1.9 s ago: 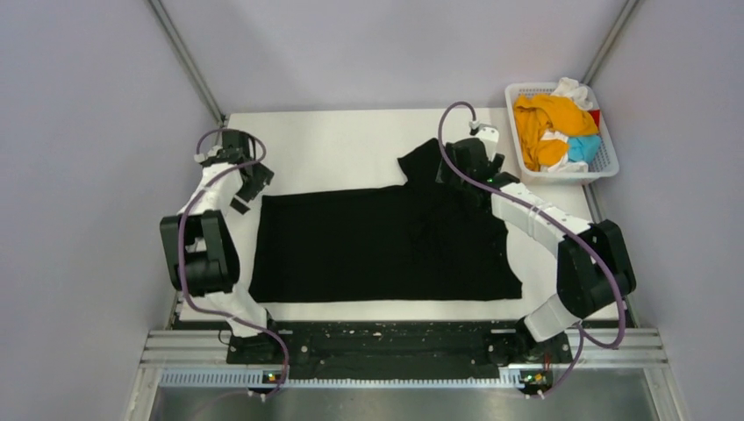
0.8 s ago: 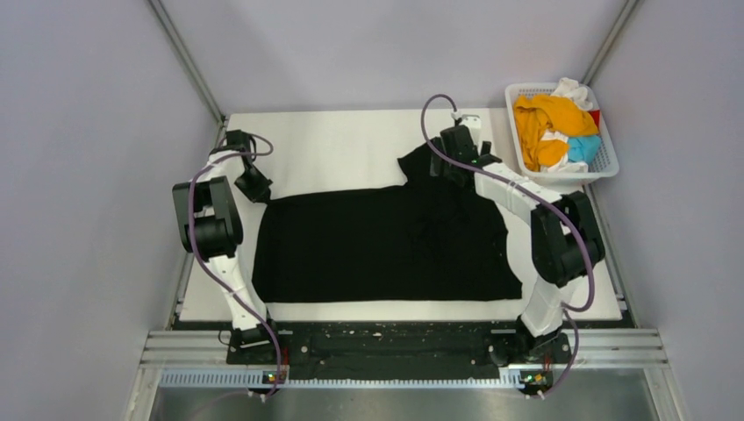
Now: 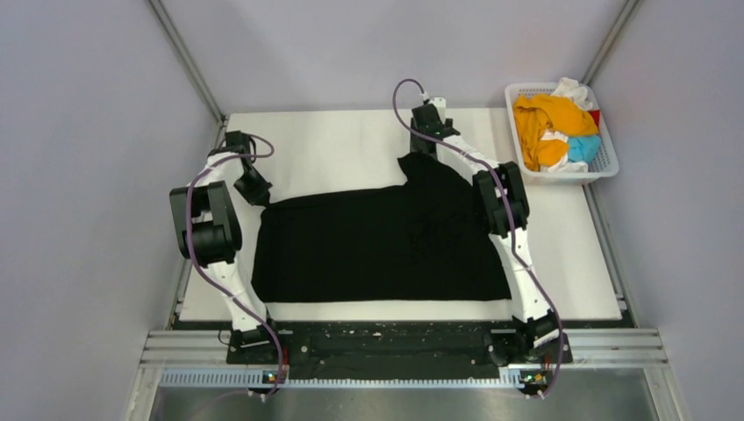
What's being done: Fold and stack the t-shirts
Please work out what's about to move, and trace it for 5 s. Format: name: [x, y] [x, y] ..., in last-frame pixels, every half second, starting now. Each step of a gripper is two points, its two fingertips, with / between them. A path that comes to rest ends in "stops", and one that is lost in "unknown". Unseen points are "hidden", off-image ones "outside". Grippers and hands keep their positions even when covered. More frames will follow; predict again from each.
black t-shirt: [392, 237] [392, 237] [391, 240] [388, 245] [386, 254] [386, 256] [387, 256] [387, 256] [387, 251] [387, 227] [388, 210]
robot's left gripper: [267, 205]/[267, 205] [267, 204]/[267, 204] [269, 202]/[269, 202] [269, 212]/[269, 212] [267, 221]/[267, 221] [263, 233]/[263, 233] [246, 237]/[260, 226] [255, 225]/[280, 203] [294, 245]/[321, 230] [317, 249]/[343, 233] [364, 255]/[390, 240]
robot's right gripper: [420, 146]/[441, 147] [428, 149]/[433, 149] [438, 162]/[439, 162] [452, 181]/[453, 181] [463, 209]/[464, 209] [467, 244]/[468, 244] [455, 272]/[486, 276] [448, 237]/[480, 241] [442, 237]/[474, 244] [434, 177]/[463, 186] [387, 127]/[409, 134]

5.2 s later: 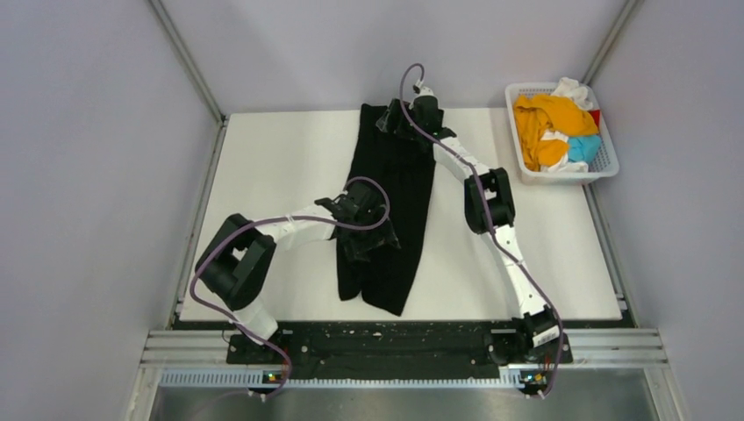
black t-shirt: [388, 207] [387, 209] [387, 209] [387, 209] [387, 211] [385, 219] [387, 210] [389, 193] [390, 184] stops
robot's left gripper: [371, 259]/[398, 247] [327, 264]/[359, 253] [316, 296]/[338, 288] [328, 292]/[341, 287] [338, 290]/[338, 290] [324, 296]/[324, 296] [336, 273]/[336, 273] [346, 218]/[346, 218] [355, 182]/[355, 182] [353, 171]/[353, 171] [347, 166]/[369, 156]
robot's right gripper: [375, 125]/[398, 131] [382, 117]/[411, 119] [398, 267]/[428, 266] [389, 302]/[414, 301] [399, 307]/[409, 307] [405, 321]/[406, 321] [395, 303]/[396, 303] [409, 236]/[410, 236] [419, 205]/[420, 205] [419, 191]/[419, 191] [416, 174]/[438, 177]

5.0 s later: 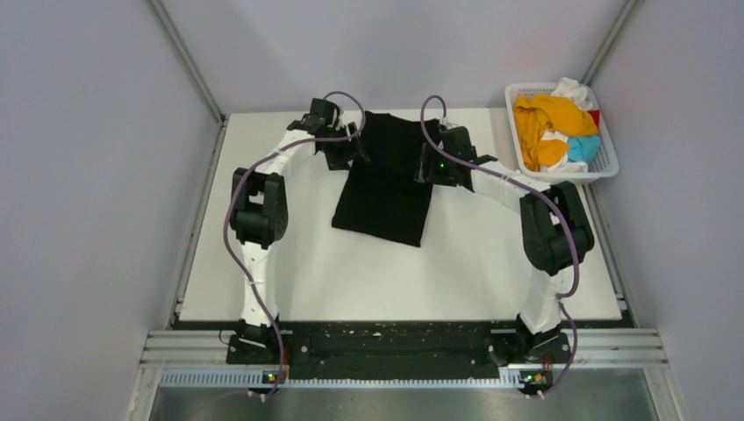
black t-shirt: [391, 179] [391, 179] [391, 179] [391, 179] [391, 179] [390, 179] [389, 180] [390, 189] [388, 203] stops
robot's left gripper: [350, 168]/[368, 160] [329, 184]/[355, 173] [326, 217]/[352, 204] [331, 217]/[349, 208] [339, 217]/[341, 215] [339, 218]/[339, 218] [339, 219]/[339, 219] [338, 224]/[338, 224] [322, 219]/[322, 219] [322, 187]/[322, 187] [350, 155]/[350, 155]
robot's right gripper: [417, 177]/[435, 179] [408, 188]/[434, 186] [372, 189]/[396, 182] [398, 179]/[424, 173] [399, 226]/[422, 209] [406, 253]/[422, 235] [406, 246]/[417, 230] [406, 246]/[406, 245] [381, 256]/[381, 256] [386, 237]/[386, 237] [413, 209]/[414, 209]

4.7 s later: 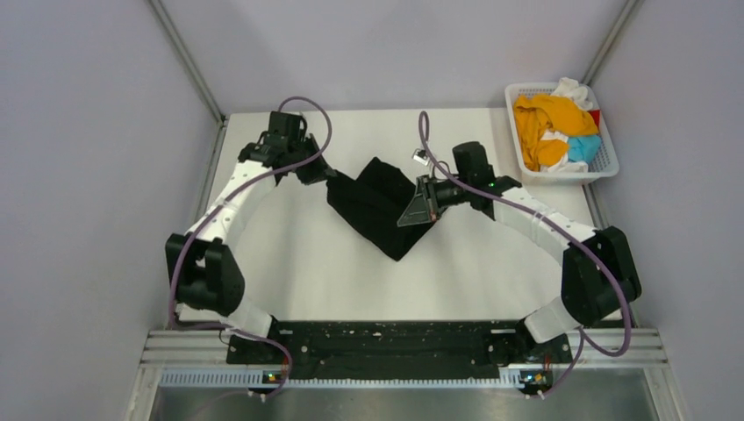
black t-shirt: [386, 207] [390, 199] [393, 198] [395, 198] [396, 197] [395, 196] [380, 191] [313, 168] [271, 154] [264, 152] [264, 152]
robot's left gripper: [334, 174]/[334, 174] [360, 148]/[360, 148] [376, 151]/[376, 151] [366, 146]/[387, 131] [351, 154]/[377, 150] [360, 171]/[371, 172] [349, 175]/[349, 175] [261, 156]/[261, 156] [229, 152]/[229, 152] [216, 154]/[231, 140] [234, 136]/[261, 120]
robot's right gripper: [398, 223]/[398, 222] [421, 201]/[422, 201] [430, 199]/[431, 199] [433, 187]/[460, 192] [430, 194]/[455, 200] [435, 195]/[460, 199] [442, 192]/[470, 196] [452, 178]/[482, 182] [453, 167]/[484, 173] [453, 168]/[483, 173] [453, 175]/[484, 180]

